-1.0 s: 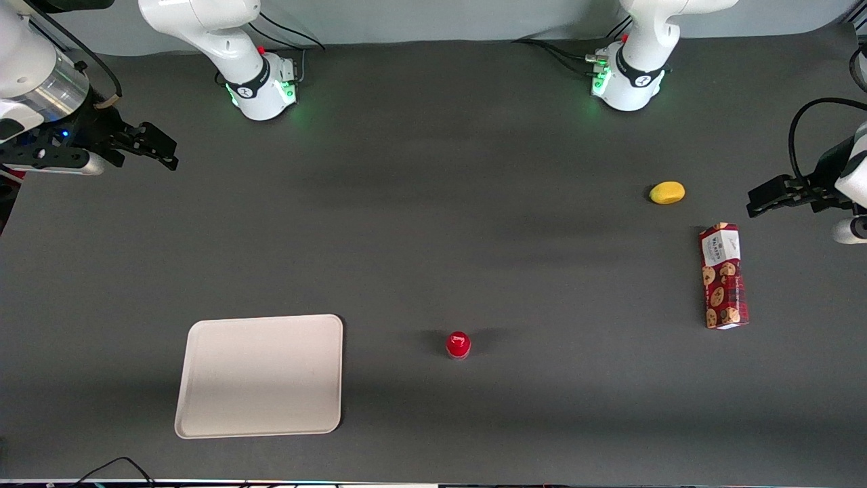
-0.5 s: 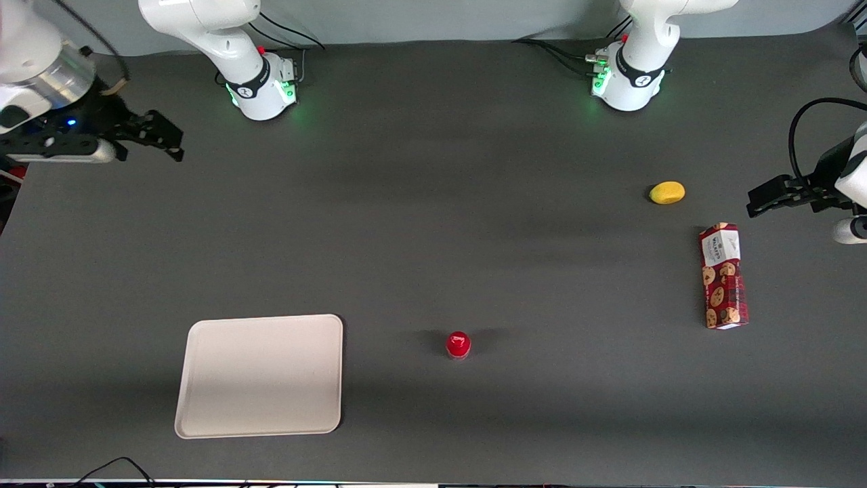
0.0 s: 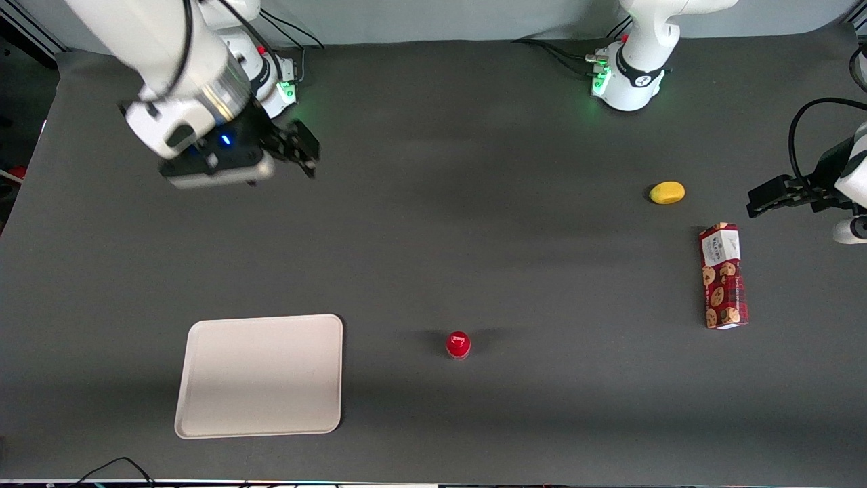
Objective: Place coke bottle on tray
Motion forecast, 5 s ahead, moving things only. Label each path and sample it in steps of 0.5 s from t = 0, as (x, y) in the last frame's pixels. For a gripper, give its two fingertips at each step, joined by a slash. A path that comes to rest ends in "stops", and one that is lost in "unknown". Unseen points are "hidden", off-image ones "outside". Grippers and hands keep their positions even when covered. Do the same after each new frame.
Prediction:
red coke bottle: (458, 344) (458, 344) (458, 344) (458, 344) (458, 344) (458, 344) (458, 344) (383, 315) (296, 280) (196, 289) (193, 324)
gripper: (252, 177)/(306, 171) (343, 287)/(391, 282) (401, 332)/(446, 328) (431, 335)/(473, 332) (440, 342)/(466, 341) (444, 344)/(469, 342) (449, 345)/(464, 344) (414, 326)/(430, 326) (292, 278)/(311, 273) (174, 296)/(192, 288) (173, 333)/(188, 325)

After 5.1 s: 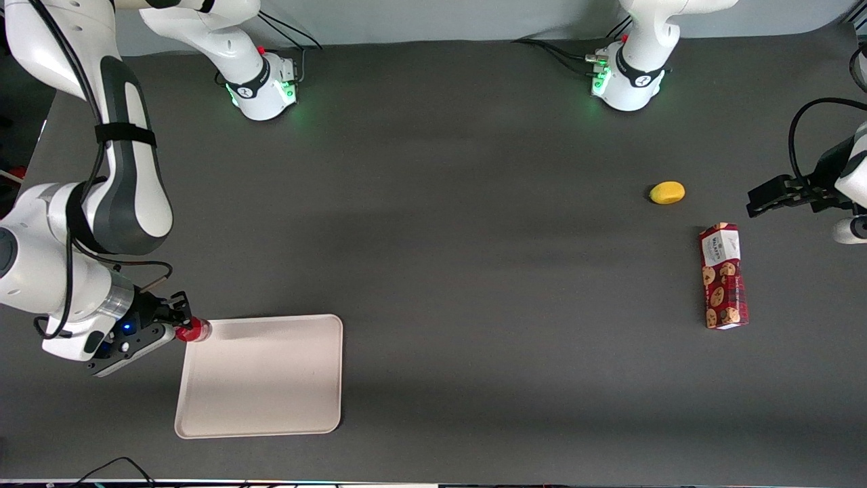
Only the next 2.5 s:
red coke bottle: (192, 329) (197, 339) (198, 346) (195, 351) stops
gripper: (175, 335)/(189, 327) (177, 343)/(191, 334) (177, 345)/(190, 336) (176, 348)/(195, 336) (146, 348)/(185, 322) (128, 265)/(175, 247)

